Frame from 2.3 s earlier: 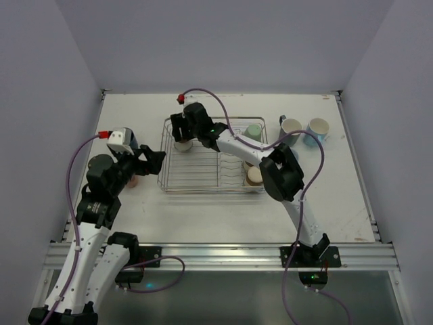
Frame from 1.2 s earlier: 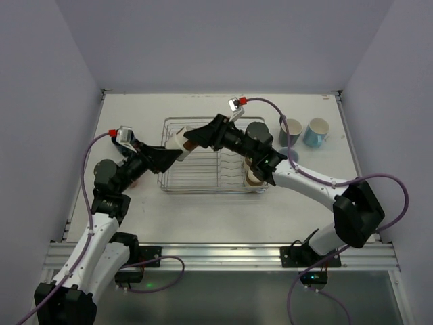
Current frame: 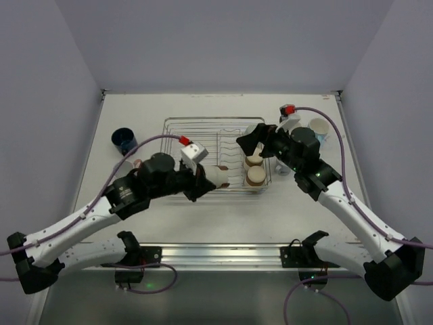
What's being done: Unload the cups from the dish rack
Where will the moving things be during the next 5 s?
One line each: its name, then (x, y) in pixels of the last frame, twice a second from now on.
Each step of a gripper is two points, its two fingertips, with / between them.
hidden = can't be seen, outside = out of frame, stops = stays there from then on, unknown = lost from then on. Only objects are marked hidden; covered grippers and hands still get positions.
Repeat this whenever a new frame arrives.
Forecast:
cream cup with brown band: (215, 177) hidden hidden hidden hidden (200, 211) stops
cream cup with brown band: (255, 177) (255, 177) (255, 177) (255, 177) (255, 177) (255, 177) (252, 161) (239, 160) (225, 164) (214, 161) (196, 178)
robot's left gripper: (215, 185)/(215, 186) (211, 215)/(211, 215) (203, 215)/(206, 218) (198, 211)/(207, 220) (195, 199)/(212, 212) (189, 183)/(210, 193) (205, 182)/(223, 192) (218, 167)/(231, 174) (226, 171)/(231, 177) (218, 168)/(219, 169) (200, 191)/(201, 192)
robot's right gripper: (238, 139)/(257, 137) (254, 145)/(276, 144) (260, 155)/(272, 155) (250, 170)/(268, 168) (247, 172)/(267, 169) (246, 172)/(263, 169) (250, 150)/(267, 149) (243, 154)/(255, 151) (231, 159)/(237, 156) (225, 159)/(234, 155) (239, 158)/(258, 156)

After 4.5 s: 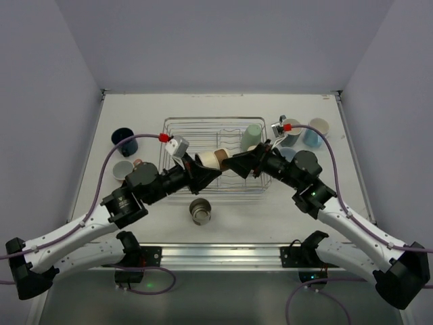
cream cup with brown band: (214, 160) (196, 179) (202, 197) (201, 204) (201, 208) stops
robot's left gripper: (220, 169)/(221, 170) (200, 188)/(201, 189) (205, 205)/(206, 206) (205, 205)/(206, 206) (201, 211)/(202, 212) (201, 213)/(201, 214) (199, 212)/(203, 217) (202, 201)/(210, 211) (183, 165)/(201, 178) (173, 164)/(196, 176) (179, 165)/(201, 177)
robot's right gripper: (224, 160)/(233, 156) (239, 158)/(257, 156) (243, 157)/(263, 156) (245, 157)/(266, 156) (245, 157)/(266, 156) (245, 157)/(266, 156) (245, 158)/(266, 157) (247, 161)/(266, 161) (246, 154)/(265, 154) (246, 152)/(265, 153) (247, 150)/(264, 150)

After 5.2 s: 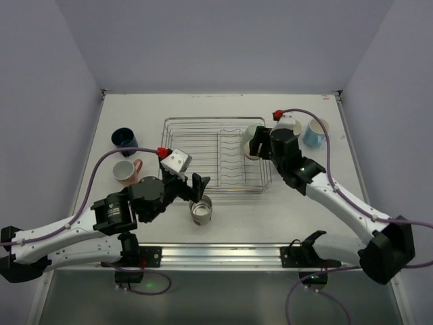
cream cup with brown band: (254, 148) (240, 155) (232, 163) (229, 162) (219, 161) (203, 167) (199, 194) (200, 202) (201, 205) stops
robot's left gripper: (189, 165)/(209, 177) (219, 161)/(231, 167) (221, 161)/(231, 167) (218, 166)/(228, 172) (225, 170)/(225, 170) (203, 170)/(203, 170) (197, 201)/(198, 202) (201, 207)/(201, 207) (202, 211)/(202, 211) (202, 210)/(202, 210) (199, 207)/(203, 212)
robot's right gripper: (252, 141)/(269, 142) (239, 155)/(249, 152) (239, 162)/(244, 158) (239, 160)/(242, 157) (232, 159)/(233, 157) (231, 167)/(241, 164) (237, 166)/(252, 163) stops

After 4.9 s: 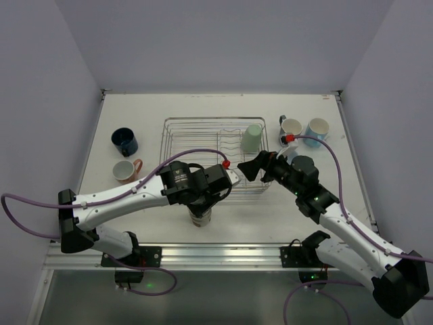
pale green cup: (252, 138) (252, 138) (252, 138) (252, 138) (251, 138) (251, 136) (251, 127) (245, 145) (244, 144) (271, 157) (288, 175)
robot's left gripper: (199, 207)/(203, 212) (214, 186)/(221, 194) (220, 168)/(230, 176) (190, 168)/(204, 176) (188, 167)/(202, 175) (200, 165)/(214, 174) (220, 154)/(232, 160) (234, 148)/(245, 153) (246, 147)/(247, 147) (273, 157)/(274, 157) (301, 189)/(301, 189)
robot's right gripper: (239, 164)/(255, 162) (246, 162)/(261, 161) (254, 141)/(267, 142) (247, 129)/(264, 131) (244, 128)/(261, 129) (247, 125)/(262, 126) (256, 122)/(268, 123) (254, 138)/(259, 136) (252, 139)/(258, 138) (301, 122)/(320, 128) (352, 133)/(372, 138)

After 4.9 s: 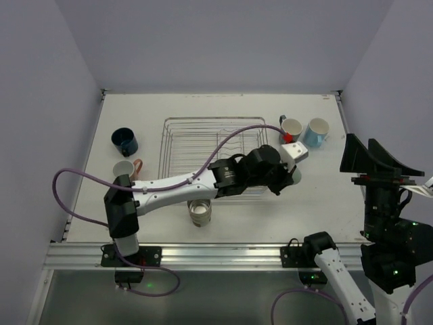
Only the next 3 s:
pale green cup: (288, 175) hidden hidden hidden (286, 203) stops
robot's left gripper: (293, 181)/(293, 181) (295, 205)/(296, 206) (289, 212)/(289, 212) (286, 207)/(290, 215) (287, 189)/(298, 207) (274, 151)/(295, 171) (175, 120)/(207, 134)
robot's right gripper: (351, 132)/(369, 137) (354, 139)/(374, 144) (346, 140)/(365, 145) (341, 139)/(361, 144) stops

